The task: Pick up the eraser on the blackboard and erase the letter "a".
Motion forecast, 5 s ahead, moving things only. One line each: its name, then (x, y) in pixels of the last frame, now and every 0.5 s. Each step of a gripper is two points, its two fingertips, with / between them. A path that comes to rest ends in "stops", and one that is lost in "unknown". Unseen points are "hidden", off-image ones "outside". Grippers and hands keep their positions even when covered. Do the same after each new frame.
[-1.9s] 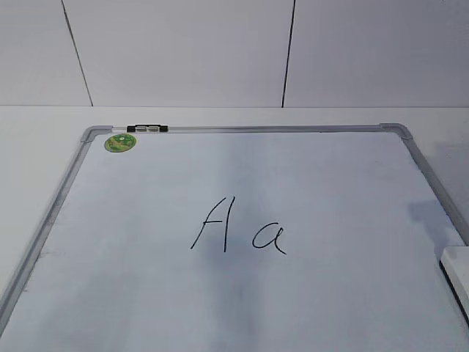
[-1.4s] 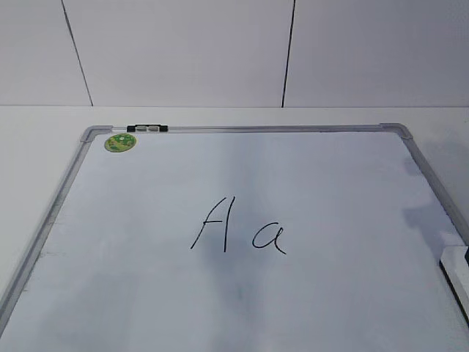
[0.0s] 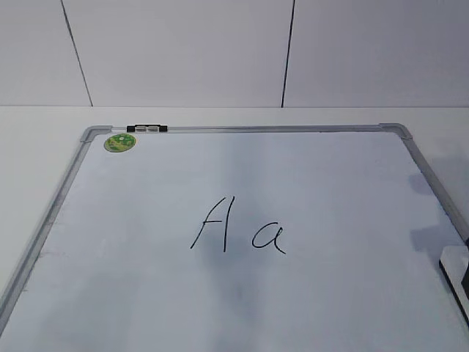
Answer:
right gripper: (468, 297)/(468, 291) (464, 299)/(468, 293) (463, 294)/(468, 288) (460, 296)/(468, 290) (458, 298)/(468, 293) (458, 298)/(468, 293) (458, 298)/(468, 292) (457, 298)/(468, 292) (455, 296)/(468, 290) (450, 289)/(468, 283) (445, 280)/(468, 274)

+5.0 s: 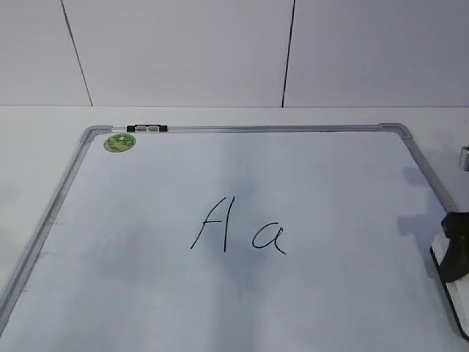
white eraser with black felt: (458, 279) (456, 256) (453, 233) (447, 226) (439, 235) (434, 240) (433, 241) (432, 241) stops
left gripper: outside outside outside (23, 196)/(1, 197) (33, 205)/(11, 206) (41, 215)/(20, 216) (44, 220)/(23, 222) (46, 224)/(25, 226) (48, 225)/(27, 227) (47, 226)/(32, 227) (46, 226)/(37, 227)
right gripper: (446, 282)/(468, 276) (439, 256)/(468, 250) (433, 230)/(468, 225) (421, 223)/(468, 217) (407, 232)/(467, 226) (401, 237)/(465, 231) (399, 239)/(463, 232) (397, 239)/(462, 232) stops

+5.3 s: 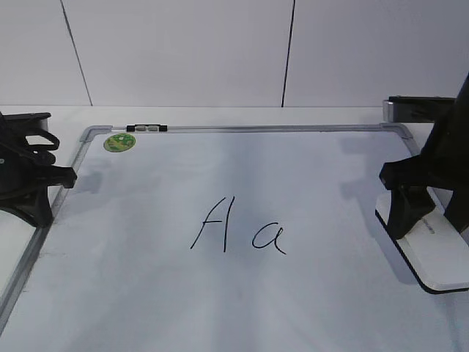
white eraser with black felt: (429, 241) (426, 233) (382, 218) (339, 224) (320, 232) (313, 236) (300, 241) (294, 244) (294, 244) (304, 238) (293, 245)
right gripper: (394, 239)/(459, 232) (391, 231)/(455, 224) (351, 216)/(409, 207) (311, 223)/(363, 209) (294, 231)/(343, 217) (287, 235)/(336, 221) (274, 242)/(322, 225) (267, 246)/(315, 227) (268, 245)/(315, 227) (278, 237)/(326, 222) (267, 246)/(314, 226)

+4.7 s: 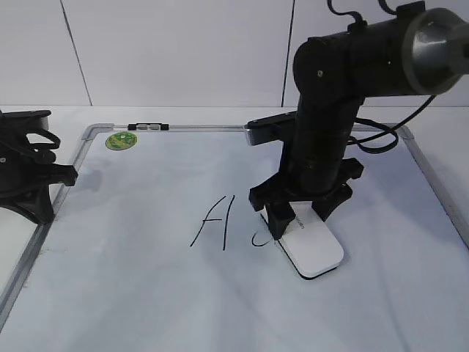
white eraser with black felt: (302, 238) (289, 248) (281, 254) (281, 255) (288, 250) (310, 234) (304, 184) (354, 141) (403, 121) (444, 128) (454, 171)
right gripper: (276, 240)/(323, 221) (261, 250)/(309, 229) (255, 256)/(302, 234) (255, 256)/(303, 235) (262, 251)/(310, 231) (285, 236)/(332, 219) (278, 186)/(325, 169) (327, 142)/(379, 132) (374, 121)/(430, 114) (413, 127)/(468, 121) (428, 173)/(468, 167)

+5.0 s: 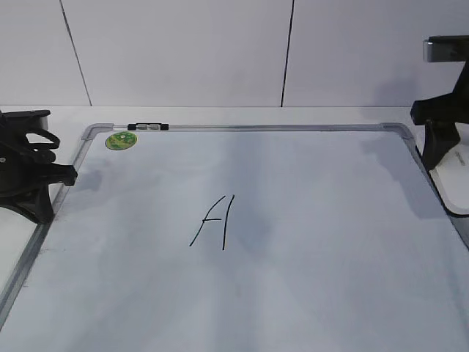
white eraser with black felt: (454, 169) (452, 204) (447, 209) (446, 210) (444, 205) (438, 199) (435, 200) (434, 203) (433, 207) stops
right gripper: (428, 170)/(468, 164) (424, 205)/(468, 200) (418, 212)/(468, 205) (416, 214)/(468, 206) (414, 209)/(468, 202) (408, 202)/(463, 197) (406, 203)/(460, 198) (405, 207)/(459, 202) (404, 210)/(458, 206) (405, 212)/(461, 207) (407, 179)/(465, 175)

